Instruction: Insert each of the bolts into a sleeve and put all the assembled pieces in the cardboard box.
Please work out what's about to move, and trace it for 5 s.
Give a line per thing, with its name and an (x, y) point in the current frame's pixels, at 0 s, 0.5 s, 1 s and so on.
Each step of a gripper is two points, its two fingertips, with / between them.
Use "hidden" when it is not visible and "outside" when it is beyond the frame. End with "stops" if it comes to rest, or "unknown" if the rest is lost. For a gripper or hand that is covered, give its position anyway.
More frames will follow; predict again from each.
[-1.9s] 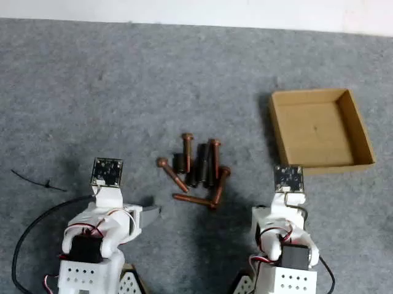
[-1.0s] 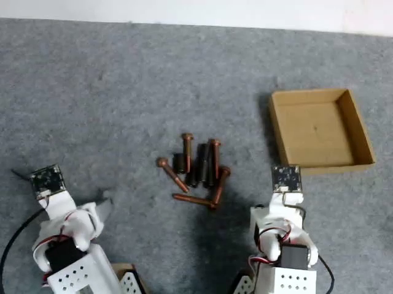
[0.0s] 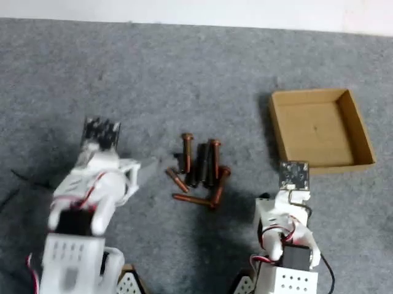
copper bolt: (220, 185) (220, 185) (222, 186) (226, 189) (230, 192) (233, 193) stops
black sleeve: (202, 171) (202, 171) (202, 171) hidden hidden (208, 174) stops
black sleeve: (210, 177) (210, 177) (210, 177) hidden hidden hidden hidden (219, 180) stops
left gripper: (111, 167)/(160, 159) (107, 162)/(154, 152) (105, 159)/(150, 147) (105, 159)/(148, 146) (105, 159)/(146, 145) (102, 159)/(143, 145) stops
right gripper: (265, 195)/(287, 197) (239, 186)/(260, 183) (217, 178)/(237, 172) (201, 170)/(220, 163) (189, 163)/(208, 156) (197, 160)/(215, 155) (204, 158)/(221, 153) (206, 157)/(222, 152) (203, 156)/(219, 151) (199, 154)/(215, 149) (201, 151)/(214, 148)

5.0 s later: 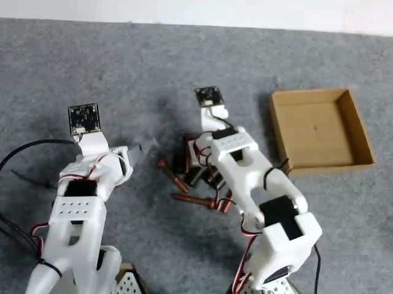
left gripper: (102, 159)/(142, 145) (102, 159)/(142, 145) (102, 159)/(142, 145) (119, 161)/(161, 156) (149, 176)/(188, 182) (155, 179)/(195, 186) (155, 174)/(195, 180) (160, 170)/(197, 176) (161, 170)/(194, 175) (162, 170)/(196, 175) (162, 166)/(196, 171)
right gripper: (201, 151)/(214, 148) (205, 151)/(217, 147) (209, 148)/(222, 145) (223, 149)/(236, 148) (226, 151)/(239, 149) (227, 152)/(239, 150) stops

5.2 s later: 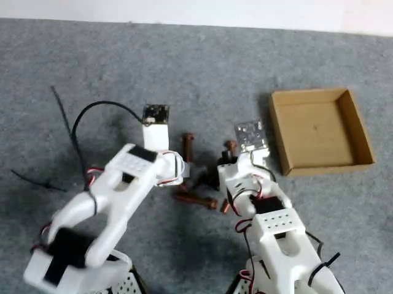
copper bolt: (172, 175) (172, 175) (172, 175) (172, 175) (170, 174) (165, 173) (153, 162) (142, 138) (149, 150) (150, 159) hidden
left gripper: (161, 165)/(196, 170) (155, 163)/(197, 167) (155, 168)/(191, 173) (160, 170)/(188, 172) (161, 168)/(179, 169) (162, 165)/(172, 166) (148, 162)/(158, 162) (139, 138)/(148, 137) (144, 151)/(154, 152) (144, 161)/(153, 161) (140, 163)/(157, 163)
right gripper: (226, 154)/(239, 153) (226, 154)/(239, 153) (226, 154)/(239, 153) (226, 154)/(239, 153) (226, 154)/(239, 153) (226, 154)/(239, 153) (226, 154)/(239, 153) (196, 168)/(208, 162) (195, 168)/(207, 162) (200, 166)/(212, 160) (201, 166)/(213, 160)

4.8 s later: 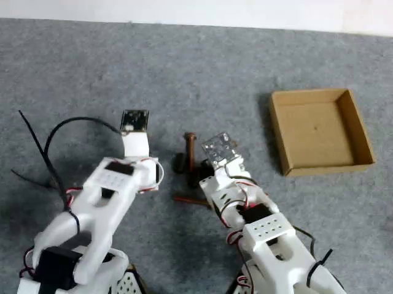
copper bolt: hidden hidden (146, 168) (146, 168) (146, 168) (146, 168) (146, 168) (146, 168) (144, 169) (140, 169) (138, 163)
left gripper: (141, 164)/(151, 164) (138, 162)/(165, 163) (137, 160)/(174, 162) (137, 159)/(171, 161) (136, 158)/(170, 161) (136, 156)/(170, 159) (137, 155)/(170, 157) (141, 154)/(152, 154) (139, 154)/(149, 154) (135, 153)/(146, 153) (132, 149)/(143, 149)
right gripper: (201, 166)/(213, 160) (201, 166)/(213, 160) (201, 166)/(213, 160) (201, 166)/(213, 160) (201, 166)/(213, 160) (201, 166)/(213, 160) (201, 166)/(213, 160) (201, 166)/(213, 160) (201, 166)/(213, 160) (197, 169)/(209, 163) (188, 174)/(199, 167)

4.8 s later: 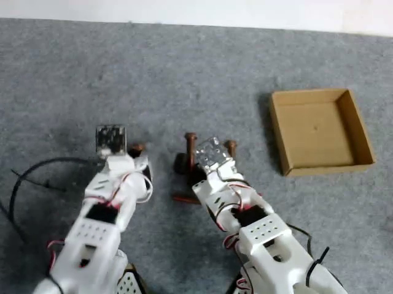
copper bolt: (138, 167) (139, 158) (141, 150) (144, 142) (152, 137) (168, 143) (163, 145) (160, 149) (163, 156) (170, 168) (181, 179)
left gripper: (132, 151)/(143, 151) (133, 145)/(144, 145) (133, 138)/(145, 138) (135, 132)/(147, 132) (139, 127)/(152, 128) (156, 132)/(170, 135) (149, 134)/(162, 137) (145, 138)/(158, 140) (148, 146)/(162, 147) (157, 157)/(174, 159) (163, 164)/(190, 167)
right gripper: (191, 173)/(202, 167) (184, 175)/(195, 168) (177, 176)/(188, 169) (171, 177)/(183, 170) (171, 177)/(183, 170) (168, 181)/(180, 173) (170, 180)/(181, 172) stops

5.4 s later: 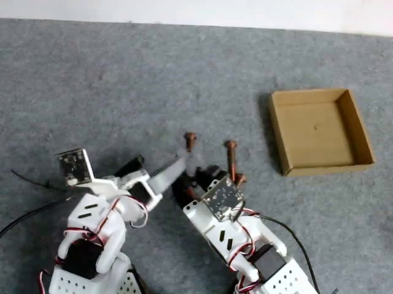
copper bolt: (185, 182) (227, 161) (269, 140) (278, 137) (300, 119) hidden hidden (311, 140) stops
black sleeve: (182, 177) (225, 158) (269, 138) (278, 135) (301, 115) hidden hidden (311, 138) stops
left gripper: (141, 156)/(185, 157) (131, 146)/(159, 147) (122, 135)/(133, 136) (120, 133)/(128, 134) stops
right gripper: (174, 179)/(186, 172) (218, 157)/(231, 153) (261, 134)/(277, 133) (270, 131)/(286, 131) (295, 115)/(310, 118) (304, 130)/(319, 133) (271, 134)/(292, 136) (203, 172)/(222, 165) (205, 175)/(225, 168) (210, 175)/(230, 170) (215, 176)/(234, 172)

